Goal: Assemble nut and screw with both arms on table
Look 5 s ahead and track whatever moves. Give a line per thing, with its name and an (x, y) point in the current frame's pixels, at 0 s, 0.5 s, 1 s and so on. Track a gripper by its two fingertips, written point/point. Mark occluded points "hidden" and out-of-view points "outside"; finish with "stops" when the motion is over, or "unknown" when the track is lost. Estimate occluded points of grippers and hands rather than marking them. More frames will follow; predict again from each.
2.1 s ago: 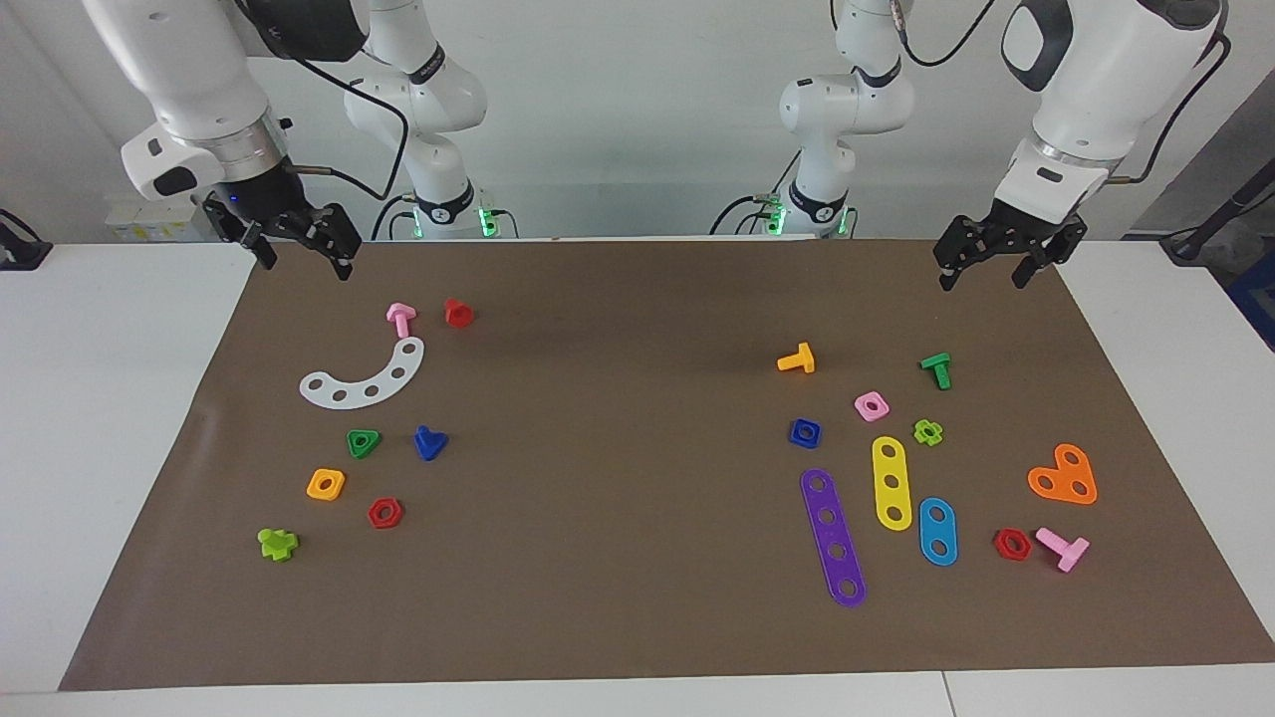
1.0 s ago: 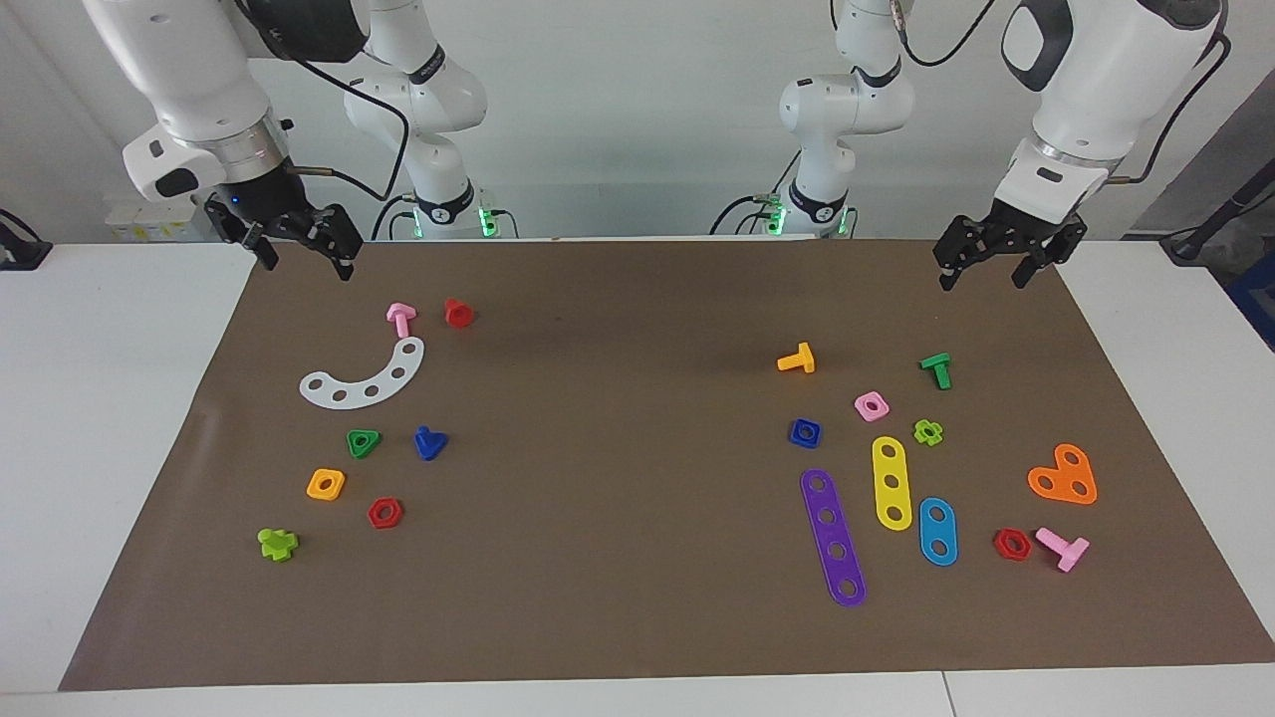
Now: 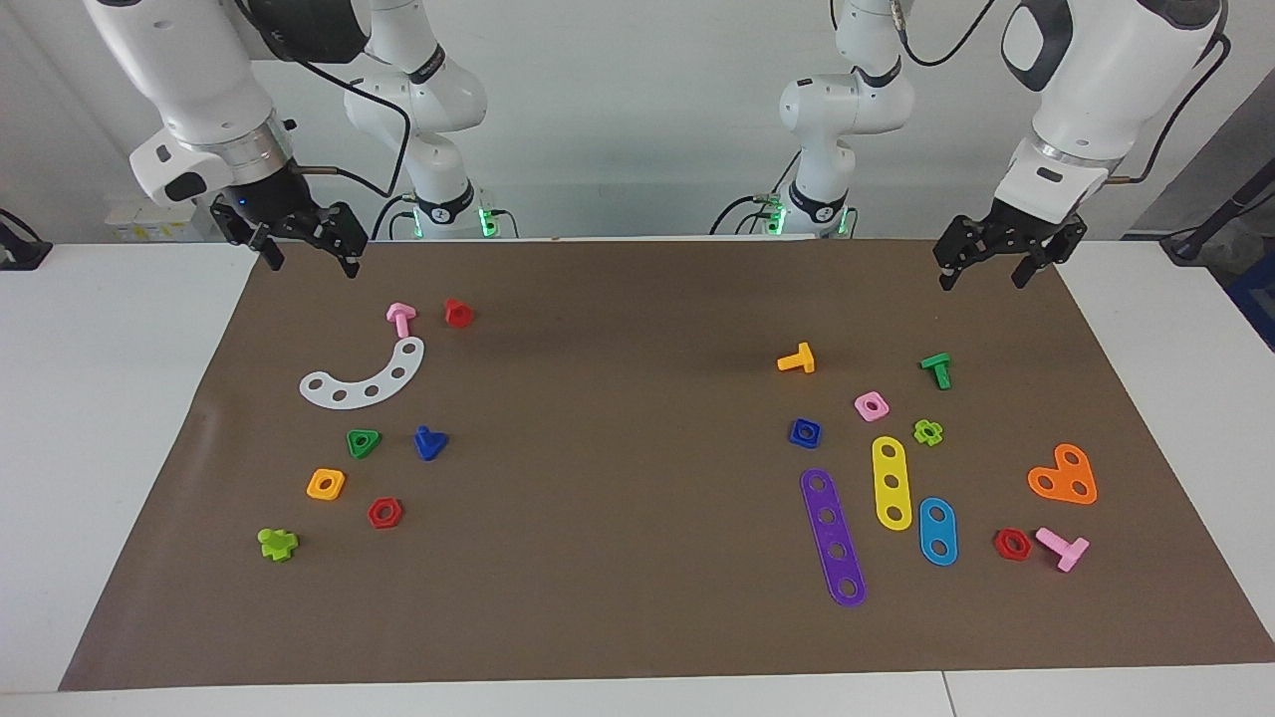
blue triangular-head screw: (430, 442) (430, 442) (430, 442) (430, 442) (430, 442) (430, 442) (430, 442) (428, 442) (462, 437) (527, 430) (608, 429)
robot's left gripper: (952, 283)/(1020, 279) (943, 283)/(1012, 280) (940, 282)/(1009, 280) (939, 274)/(1010, 280) (930, 284)/(998, 286) (892, 343)/(957, 347) (848, 402)/(907, 407) (808, 432)/(861, 446) (802, 426)/(849, 445) (785, 424)/(829, 443) (785, 423)/(827, 442)
robot's right gripper: (279, 264)/(350, 272) (278, 269)/(348, 276) (282, 281)/(352, 288) (316, 346)/(382, 348) (373, 415)/(434, 408) (395, 433)/(437, 425) (405, 439)/(434, 434) (416, 437)/(427, 435) (420, 439)/(432, 437) (534, 417)/(546, 416) (628, 434)/(639, 433)

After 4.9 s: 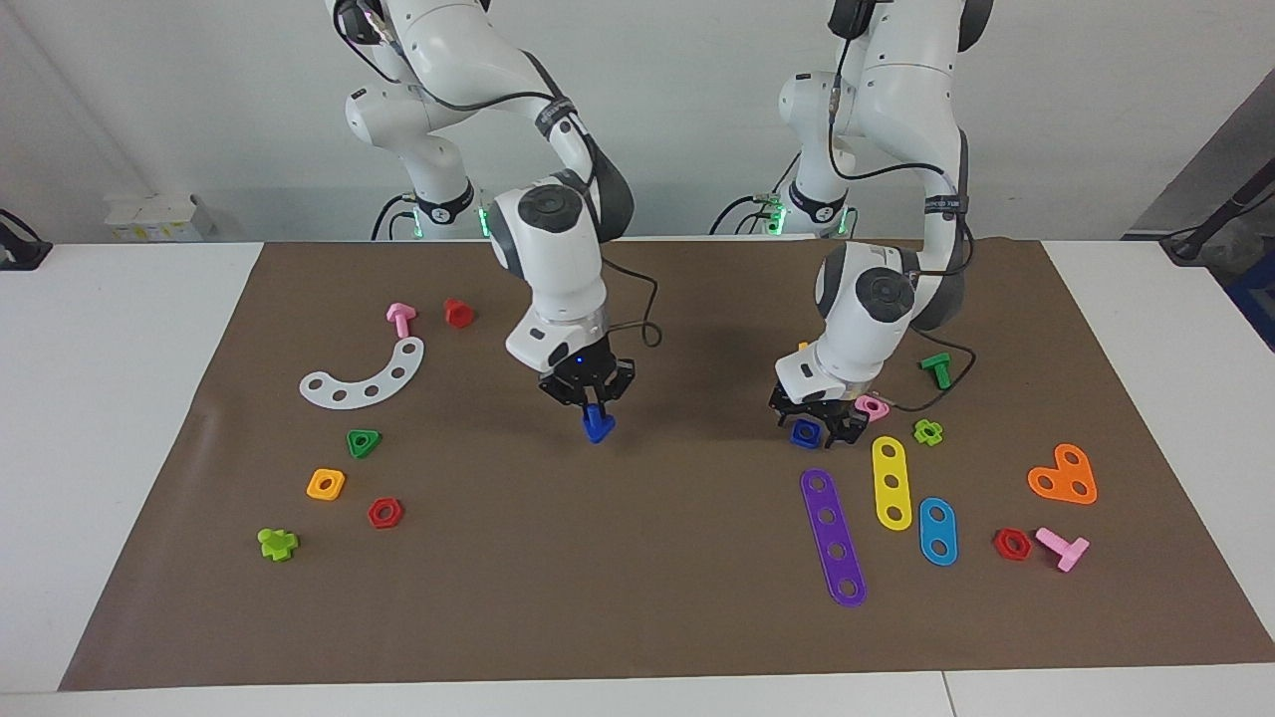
blue triangular-head screw: (598, 424) (643, 448) stops
blue square nut: (805, 432) (805, 432) (805, 432) (805, 432) (789, 430) (712, 420) (669, 420) (653, 421) (643, 425) stops
robot's left gripper: (785, 423)/(828, 443) (787, 423)/(825, 441) (793, 428)/(820, 440) (797, 431)/(823, 442) (768, 431)/(796, 435) (697, 419)/(725, 420) (651, 421)/(680, 422) (628, 417)/(656, 418) (629, 422)/(657, 423) stops
robot's right gripper: (617, 425)/(628, 424) (633, 442)/(651, 440) (570, 428)/(630, 428) (385, 396)/(451, 407) (268, 296)/(338, 306) (250, 256)/(322, 265) (258, 259)/(330, 267) stops

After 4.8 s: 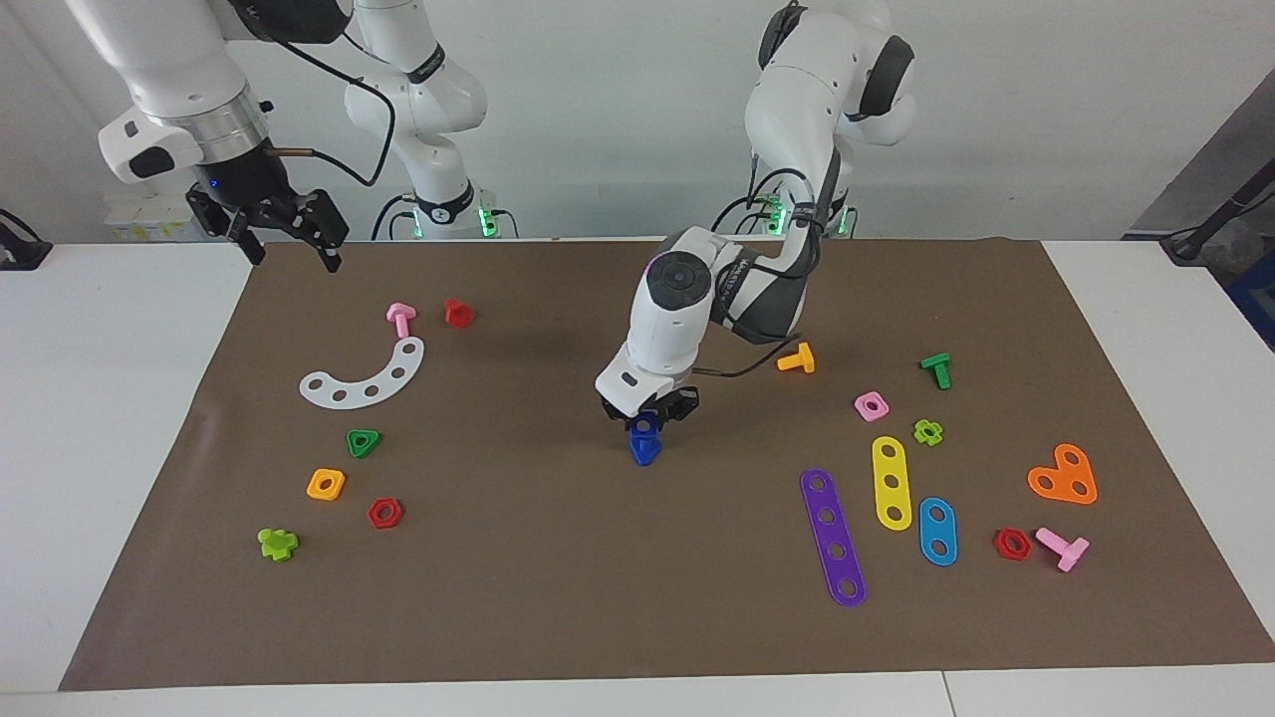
robot's left gripper: (630, 427)/(657, 427) (633, 437)/(661, 436) (633, 439)/(661, 437) (635, 444)/(662, 443) (631, 446)/(675, 444) (665, 461)/(712, 454) (829, 461)/(878, 451) (946, 437)/(997, 432) (938, 352)/(989, 349) (931, 279)/(988, 278) (928, 278)/(990, 276)

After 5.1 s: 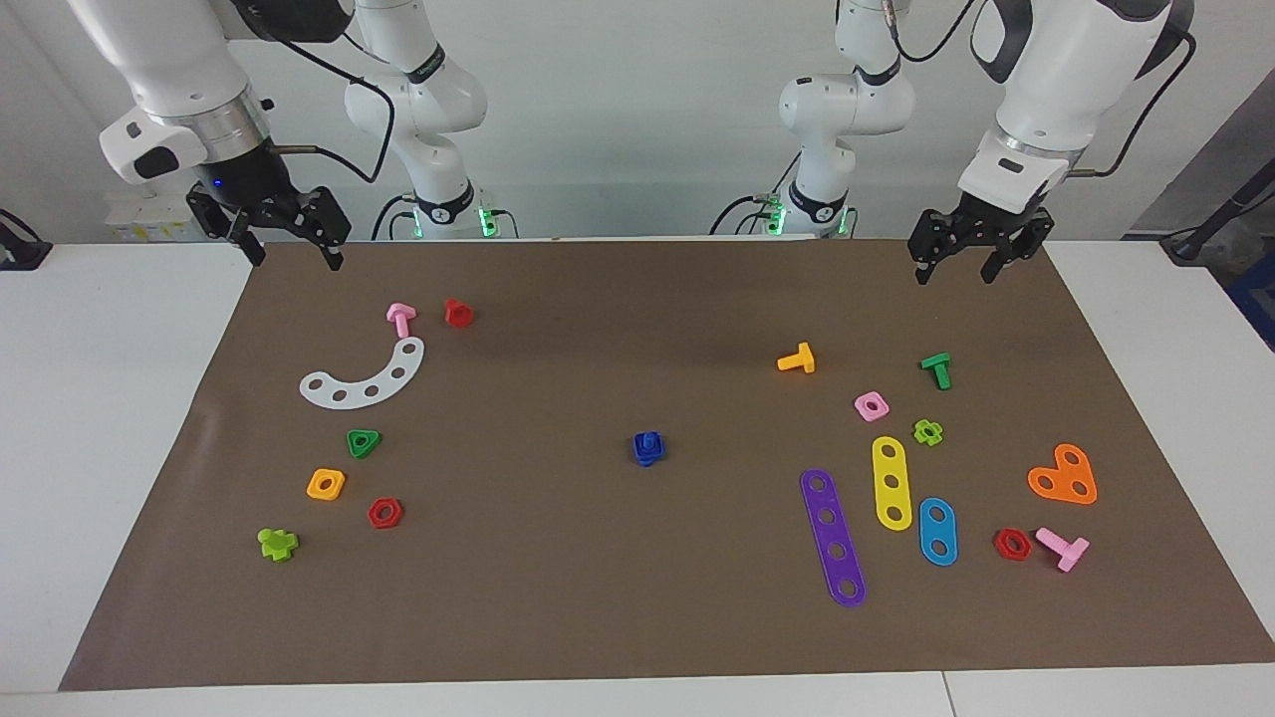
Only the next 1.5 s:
robot's left gripper: (930, 278)/(994, 276) (967, 272)/(1033, 267) (958, 281)/(1027, 277) (954, 281)/(1023, 279)

